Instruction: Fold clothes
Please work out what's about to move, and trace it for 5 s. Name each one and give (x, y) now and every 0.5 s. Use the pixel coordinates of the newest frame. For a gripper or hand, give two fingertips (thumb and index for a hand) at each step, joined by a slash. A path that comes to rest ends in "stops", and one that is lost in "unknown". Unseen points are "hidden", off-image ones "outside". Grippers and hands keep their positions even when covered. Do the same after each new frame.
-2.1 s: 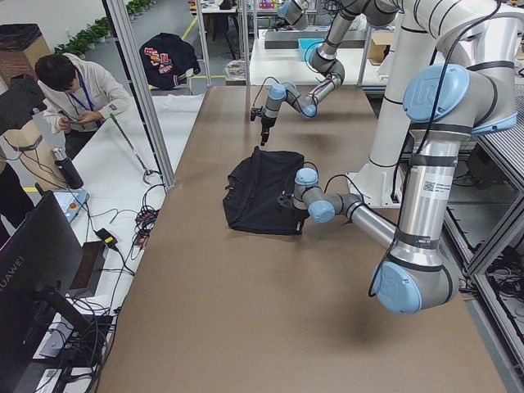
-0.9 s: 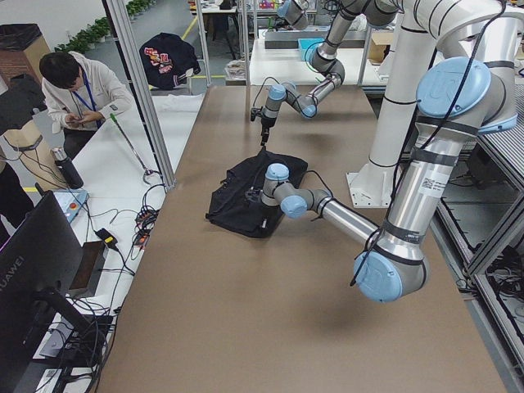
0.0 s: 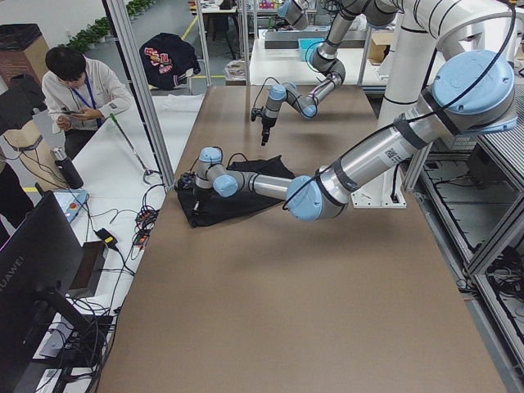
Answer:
black shirt: (235, 190) (237, 191) (239, 193) (239, 193) (240, 193) (242, 193) (248, 192) (255, 190) (261, 189) stops
left gripper: (194, 214)/(195, 213) (187, 223)/(186, 218) (182, 229)/(180, 222) (183, 230)/(181, 224) (184, 232)/(182, 226) (185, 233)/(182, 227) stops
right gripper: (263, 147)/(265, 142) (265, 150)/(267, 146) (267, 154)/(269, 151) (269, 158)/(271, 155) (270, 162)/(273, 160) (275, 165)/(277, 163) (287, 165)/(289, 164) (299, 166)/(301, 165) (309, 168)/(310, 167) (309, 169)/(312, 166) (294, 166)/(298, 162)
hand on the left: (66, 120)/(68, 125) (65, 100)/(66, 106) (65, 85)/(66, 89) (68, 80)/(68, 80) (71, 74)/(70, 71) (75, 71)/(73, 64) (79, 73)/(77, 65) (83, 75)/(81, 67) stops
hand on the right: (81, 111)/(72, 115) (80, 103)/(72, 106) (78, 97)/(71, 99) (78, 96)/(70, 97) (77, 94)/(69, 95) (77, 92)/(69, 92) (79, 88)/(70, 87) (80, 84)/(72, 81) stops

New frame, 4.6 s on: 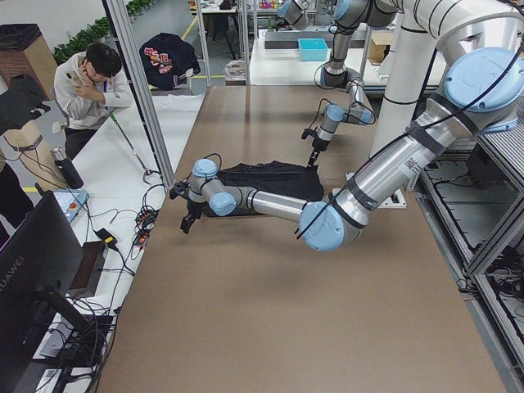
left gripper: (185, 234)/(182, 228) (189, 236)/(186, 229) (192, 236)/(188, 230) stops
right gripper: (308, 169)/(311, 165) (290, 165)/(293, 161) (277, 172)/(281, 169) (271, 173)/(275, 172) (269, 170)/(274, 170) (280, 171)/(285, 171) (291, 172)/(296, 172) (302, 173)/(307, 173) stops
hand on the left: (85, 74)/(84, 66) (85, 74)/(84, 66) (86, 74)/(85, 67) (90, 75)/(92, 72) (96, 77)/(102, 81) (96, 77)/(102, 81) (96, 78)/(102, 81) (96, 79)/(102, 81) (87, 80)/(90, 80) (78, 81)/(76, 79) (68, 82)/(63, 78)
hand on the right: (80, 82)/(72, 79) (80, 82)/(72, 79) (80, 81)/(73, 77) (81, 82)/(73, 78) (82, 83)/(73, 80) (82, 83)/(73, 80) (81, 83)/(72, 80) (81, 83)/(72, 79) (82, 88)/(73, 88) (83, 95)/(73, 97) (84, 101)/(74, 106)

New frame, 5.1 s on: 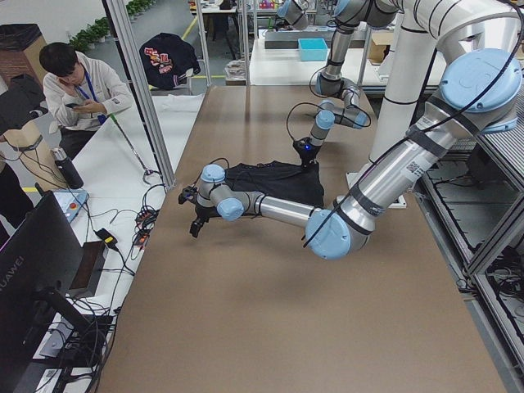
right gripper: (305, 171)/(310, 170) (305, 169)/(313, 166) (304, 166)/(316, 162) (303, 164)/(316, 167) (304, 165)/(316, 170) (305, 167)/(316, 171) (310, 169)/(315, 170) (310, 168)/(314, 169) (310, 164)/(313, 164) (314, 162)/(317, 162) (304, 163)/(309, 163)
hand on the left: (66, 82)/(61, 78) (72, 92)/(72, 93) (78, 102)/(82, 107) (78, 106)/(82, 110) (78, 107)/(83, 110) (78, 106)/(83, 109) (77, 106)/(82, 109) (78, 107)/(83, 111) stops

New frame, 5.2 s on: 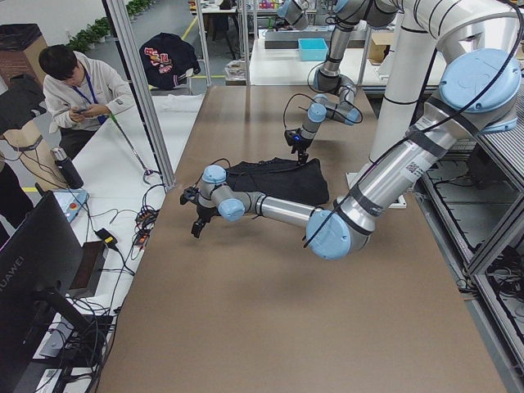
right gripper: (298, 164)/(305, 164) (296, 167)/(302, 166) (293, 169)/(298, 168) (289, 166)/(294, 165) (280, 167)/(286, 166) (270, 171)/(276, 169) (260, 175)/(265, 172) (253, 171)/(259, 169) (248, 167)/(253, 164) (242, 162)/(247, 160) (239, 154)/(244, 152)
hand on the left: (79, 111)/(84, 115) (80, 111)/(85, 116) (82, 112)/(87, 117) (80, 115)/(84, 120) (76, 118)/(79, 123) (71, 121)/(71, 127) (66, 123)/(64, 130) (69, 112)/(67, 116) (74, 99)/(72, 98) (79, 85)/(77, 80) (103, 107)/(105, 112)
hand on the right: (88, 107)/(80, 113) (90, 109)/(82, 116) (92, 111)/(84, 118) (90, 112)/(84, 120) (92, 112)/(86, 119) (94, 111)/(89, 117) (96, 110)/(92, 115) (98, 99)/(94, 101) (100, 85)/(96, 84) (102, 72)/(98, 67) (105, 67)/(101, 61)

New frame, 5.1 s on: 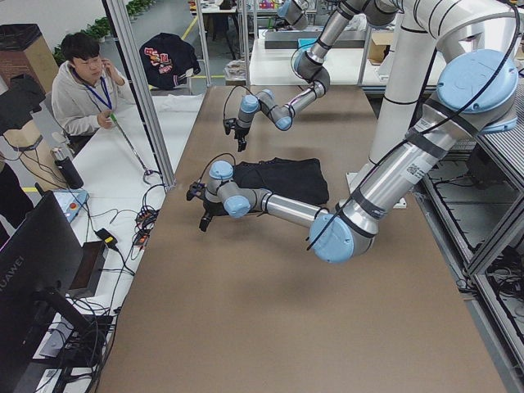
black shirt: (268, 188) (267, 188) (267, 189) (267, 190) (264, 193) (261, 195) stops
left gripper: (203, 232)/(200, 226) (224, 225)/(222, 220) (244, 219)/(243, 215) (265, 213)/(265, 209) (263, 217)/(263, 213) (259, 223)/(258, 218) (256, 228)/(255, 223) (278, 230)/(275, 225) (300, 232)/(295, 228) (317, 234)/(311, 230) (319, 231)/(312, 227)
right gripper: (239, 152)/(244, 150) (242, 149)/(247, 146) (245, 146)/(250, 143) (249, 144)/(254, 139) (253, 148)/(257, 144) (257, 153)/(261, 149) (262, 157)/(265, 153) (274, 159)/(279, 155) (286, 160)/(293, 157) (296, 161)/(304, 159) (296, 161)/(304, 159)
hand on the right: (106, 67)/(102, 61) (110, 81)/(108, 79) (115, 95)/(113, 97) (119, 109)/(119, 116) (119, 112)/(119, 118) stops

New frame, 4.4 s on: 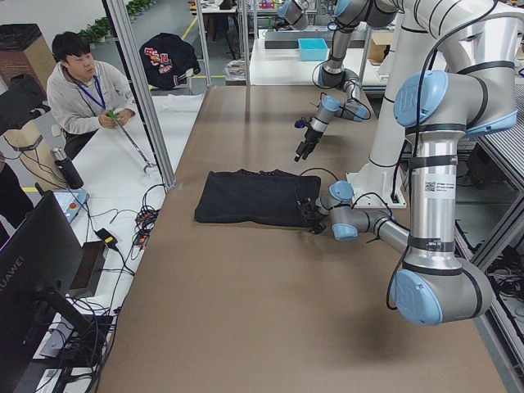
right gripper: (296, 161)/(304, 159) (296, 161)/(304, 159) (296, 161)/(304, 159) (296, 161)/(304, 159) (296, 161)/(304, 159) (296, 161)/(304, 159) (296, 166)/(305, 164) (297, 172)/(306, 171) (298, 176)/(306, 175) (300, 177)/(307, 177) (303, 177)/(306, 177)

